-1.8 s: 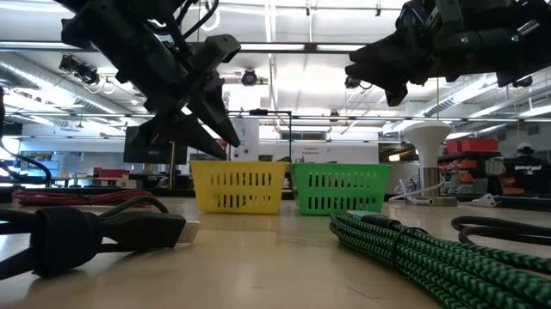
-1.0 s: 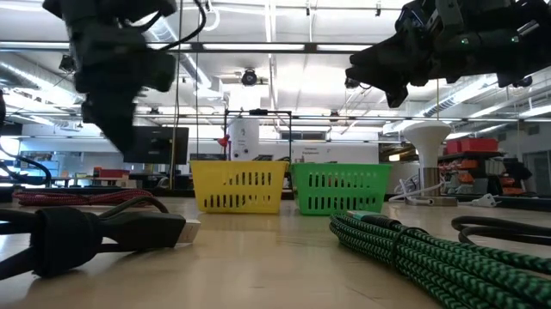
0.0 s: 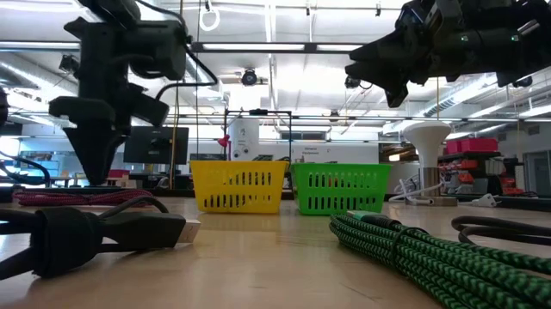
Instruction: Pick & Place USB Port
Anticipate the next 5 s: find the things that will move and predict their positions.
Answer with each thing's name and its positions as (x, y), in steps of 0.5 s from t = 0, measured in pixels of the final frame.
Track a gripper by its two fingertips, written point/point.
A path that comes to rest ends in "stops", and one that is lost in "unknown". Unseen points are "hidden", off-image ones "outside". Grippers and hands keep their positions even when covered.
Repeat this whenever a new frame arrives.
red braided cable: (84, 198) (84, 198) (90, 194) (162, 139) (221, 115) (243, 133) (236, 152) (239, 168) stops
robot's left gripper: (102, 183)/(98, 184) (106, 201)/(101, 204) (111, 205)/(110, 205) (174, 148)/(174, 147) (262, 75)/(263, 73) (257, 117)/(258, 116) (244, 135)/(248, 129) (245, 131)/(255, 117) (168, 102)/(175, 85) outside outside

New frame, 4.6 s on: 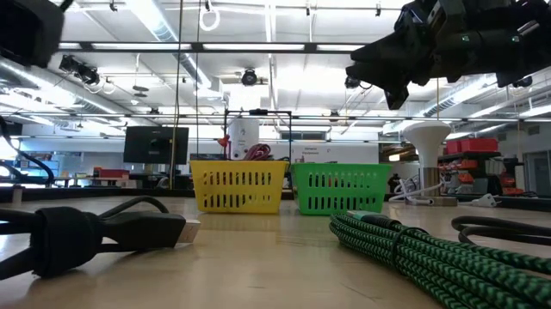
thin black cable bundle: hidden hidden hidden hidden hidden hidden hidden hidden hidden (150, 33) (244, 23)
robot's left gripper: outside outside outside outside outside outside outside outside outside (36, 54)/(36, 54) (300, 3)/(300, 3)
robot's right gripper: (350, 56)/(346, 70) (350, 54)/(346, 68) (350, 53)/(346, 68) (350, 54)/(346, 68) (350, 54)/(346, 68) (350, 53)/(346, 68) (350, 55)/(346, 70) (350, 57)/(346, 71) (351, 61)/(347, 75) (353, 63)/(348, 77) (359, 42)/(351, 58)

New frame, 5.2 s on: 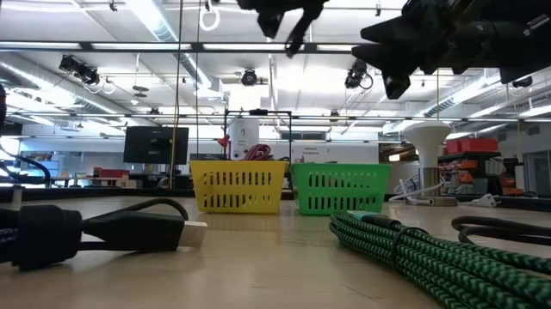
thin black cable bundle: (307, 17) (325, 23) (336, 21) (337, 18) (339, 20) (343, 39) (352, 66) (353, 84) (354, 104) (371, 153) (375, 163)
robot's left gripper: outside outside outside outside outside (339, 22)/(340, 19) (303, 32)/(304, 29) stops
robot's right gripper: (360, 35)/(352, 50) (353, 27)/(348, 41) (351, 21)/(346, 35) (328, 30)/(324, 42) (313, 38)/(313, 40) (316, 60)/(316, 61) (337, 94)/(337, 96) (327, 113)/(327, 114) (328, 112)/(327, 118) (321, 108)/(321, 126) (334, 58)/(328, 77)

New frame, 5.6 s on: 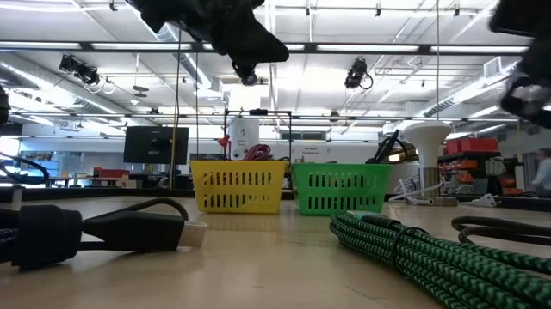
purple cable bundle: hidden hidden hidden hidden hidden hidden hidden (521, 58) (477, 52) (403, 43) (330, 34)
robot's left gripper: (287, 57)/(286, 53) (285, 48)/(283, 44) (285, 49)/(283, 44) (285, 48)/(283, 44) (285, 49)/(283, 44) (285, 49)/(283, 45) (284, 50)/(282, 46) (284, 50)/(282, 46) outside outside (314, 4)/outside
robot's right gripper: outside/(540, 68) outside outside outside outside outside outside outside (434, 35)/(434, 35) (350, 10)/(350, 10) (321, 1)/(321, 1)

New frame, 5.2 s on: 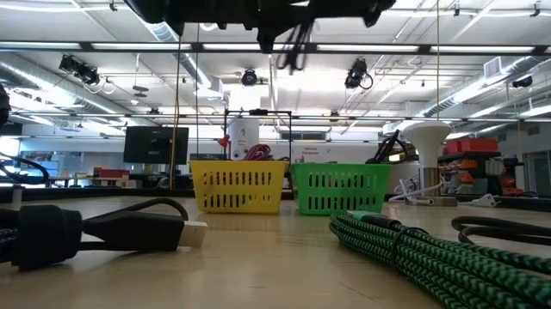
purple cable bundle: (300, 30) (296, 40) (300, 43) (297, 52) (283, 70) (264, 103) (264, 118) (265, 148) (269, 156) (273, 165) (275, 168)
robot's left gripper: (319, 9)/outside (321, 22)/(322, 16) (318, 28)/(318, 23) (319, 18)/(319, 17) (305, 49)/(305, 48) (281, 94)/(282, 93) (283, 110)/(284, 109) (281, 149)/(282, 148) (276, 153)/(282, 150) (249, 116)/(252, 111) (92, 126)/(96, 119)
robot's right gripper: (312, 14)/(312, 14) (305, 23)/(305, 23) (310, 31)/(310, 31) (325, 46)/(323, 50) (334, 66)/(332, 74) (337, 74)/(335, 79) (336, 74)/(335, 79) (336, 73)/(335, 78) (336, 74)/(335, 78) (348, 86)/(346, 90) (344, 87)/(343, 90)

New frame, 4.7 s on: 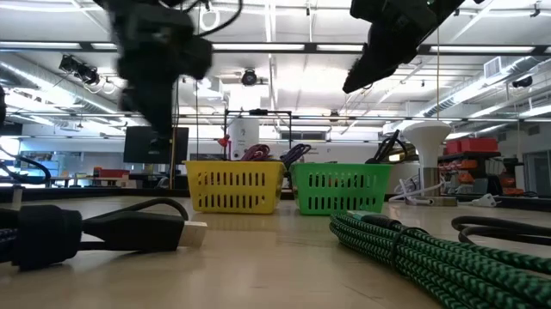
dark blue braided cable: (5, 237) (5, 237) (5, 237) (5, 237) (7, 238) (42, 199) (137, 125) (235, 104) (245, 128) (255, 152) (261, 167)
thick black cable with velcro strap: (79, 233) (79, 233) (79, 233) (79, 233) (82, 238) (87, 245) stops
robot's left gripper: (168, 137)/(170, 132) (51, 113)/(57, 104) outside/(8, 130) outside outside (38, 192)/(38, 192) (183, 86)/(183, 86) (250, 82)/(250, 82) (284, 122)/(284, 122) (275, 139)/(277, 137) (276, 109)/(280, 102)
robot's right gripper: (346, 87)/(344, 91) (344, 87)/(343, 89) (343, 86)/(342, 88) (343, 86)/(342, 88) (344, 87)/(342, 89) (344, 87)/(343, 89) (342, 86)/(341, 89) (341, 85)/(341, 88) (342, 87)/(342, 90) (343, 89)/(343, 91) (351, 101)/(350, 104)

